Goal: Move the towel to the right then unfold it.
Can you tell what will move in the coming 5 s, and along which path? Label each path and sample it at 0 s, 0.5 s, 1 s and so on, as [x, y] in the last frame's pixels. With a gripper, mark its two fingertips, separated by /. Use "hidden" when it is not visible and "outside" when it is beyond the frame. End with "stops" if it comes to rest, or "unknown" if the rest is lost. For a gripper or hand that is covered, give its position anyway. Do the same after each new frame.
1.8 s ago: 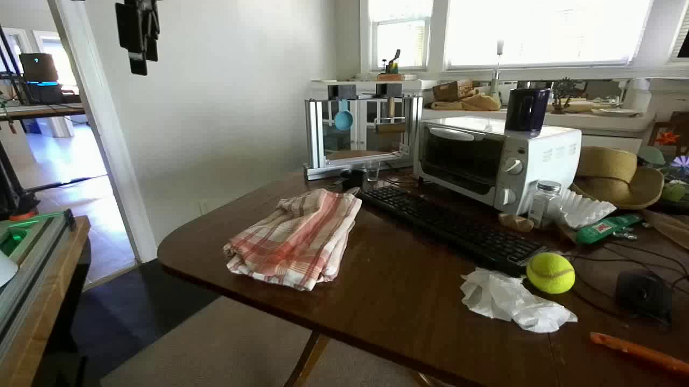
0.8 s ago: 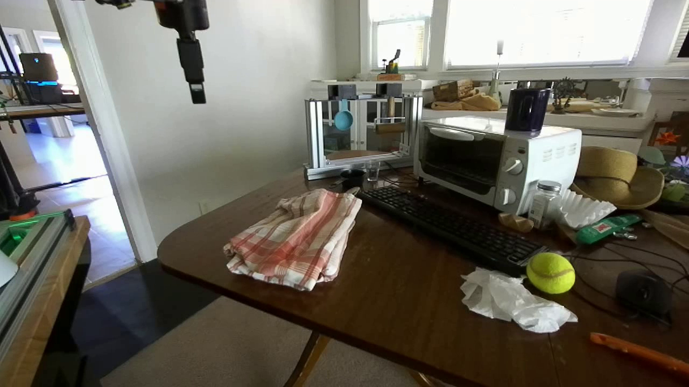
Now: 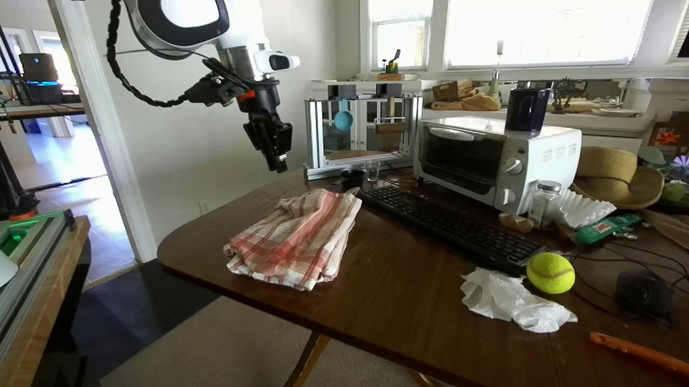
red and white plaid towel: [298, 240] [298, 240] [298, 240] [298, 240] [306, 241] [315, 242] [341, 252] [374, 267] [422, 287] [453, 294] [454, 293]
crumpled white tissue: [515, 300] [515, 300] [515, 300] [515, 300] [515, 300] [515, 300] [515, 300] [515, 300] [523, 300] [540, 298] [541, 298]
gripper: [284, 172]/[276, 170] [302, 193]/[302, 193] [303, 200]/[303, 200] [292, 206]/[292, 206] [293, 222]/[293, 222] [312, 233]/[311, 233] [335, 237]/[335, 237] [368, 252]/[368, 252] [407, 266]/[407, 266] [436, 270]/[431, 269] [457, 249]/[422, 242]

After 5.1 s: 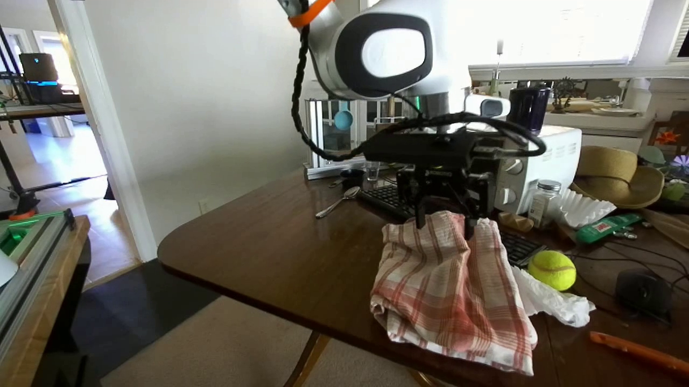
red and white plaid towel: [453, 292] [453, 292] [453, 292] [453, 292] [453, 292] [453, 292] [453, 292] [454, 291] [456, 288] [456, 285] [449, 279]
gripper: [467, 239]/[424, 230] [486, 226]/[429, 211] [486, 229]/[428, 216] [507, 245]/[445, 234] [503, 258]/[457, 246] [509, 267]/[471, 257] [510, 274]/[481, 267] [497, 273]/[495, 273] [500, 250]/[498, 249] [478, 222]/[476, 222] [437, 205]/[435, 204]

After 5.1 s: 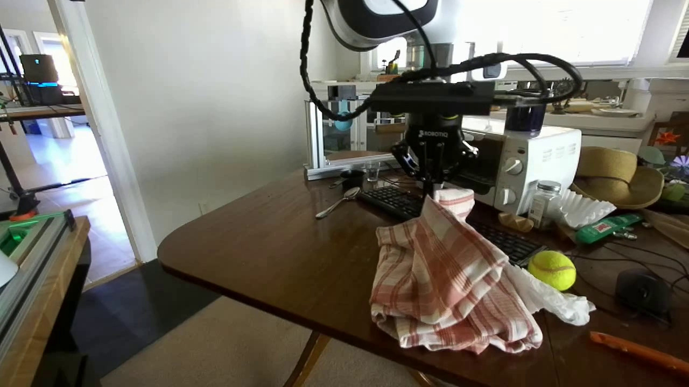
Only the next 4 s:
red and white plaid towel: [448, 278] [412, 275] [395, 275] [379, 275] [366, 275] [363, 277] stops
gripper: [429, 203]/[427, 203] [344, 197]/[343, 196] [322, 193]/[321, 193] [315, 192]/[314, 192] [286, 208]/[284, 208] [280, 226]/[278, 226] [310, 212]/[285, 207] [351, 157]/[306, 156] [382, 109]/[329, 116]

